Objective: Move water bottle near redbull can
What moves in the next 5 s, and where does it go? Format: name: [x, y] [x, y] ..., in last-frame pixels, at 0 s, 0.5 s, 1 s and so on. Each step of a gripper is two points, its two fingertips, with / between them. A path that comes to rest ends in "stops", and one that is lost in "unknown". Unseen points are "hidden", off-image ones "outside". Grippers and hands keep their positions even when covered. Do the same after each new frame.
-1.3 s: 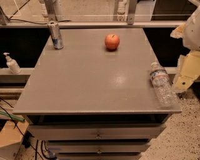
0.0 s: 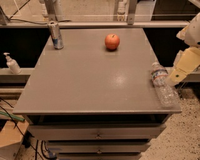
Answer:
clear plastic water bottle: [165, 85] [164, 85] [164, 85] [164, 85] [165, 84] [164, 83] [162, 81] [157, 70] [155, 66] [143, 63] [123, 58]
robot gripper: [169, 83]/[177, 36] [167, 84]/[176, 40] [163, 89]/[175, 49] [159, 95]/[173, 63] [157, 100]/[169, 77] [157, 100]/[167, 83] [159, 93]/[167, 82] [156, 84]/[164, 72] [155, 79]/[162, 68] [143, 78]/[150, 66] [123, 72]/[130, 61]

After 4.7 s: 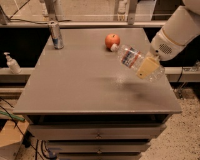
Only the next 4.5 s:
clear plastic water bottle: [139, 62] [119, 58] [108, 55] [107, 55] [105, 55] [97, 52] [89, 49] [80, 47] [78, 45] [76, 49]
robot gripper: [139, 77]/[146, 65] [119, 71]/[127, 60] [108, 68]/[116, 57] [106, 67]/[114, 57] [101, 66]/[109, 57] [93, 61]/[102, 53] [84, 58]/[94, 50] [75, 54]/[86, 48] [74, 51]/[84, 46] [69, 49]/[86, 47]

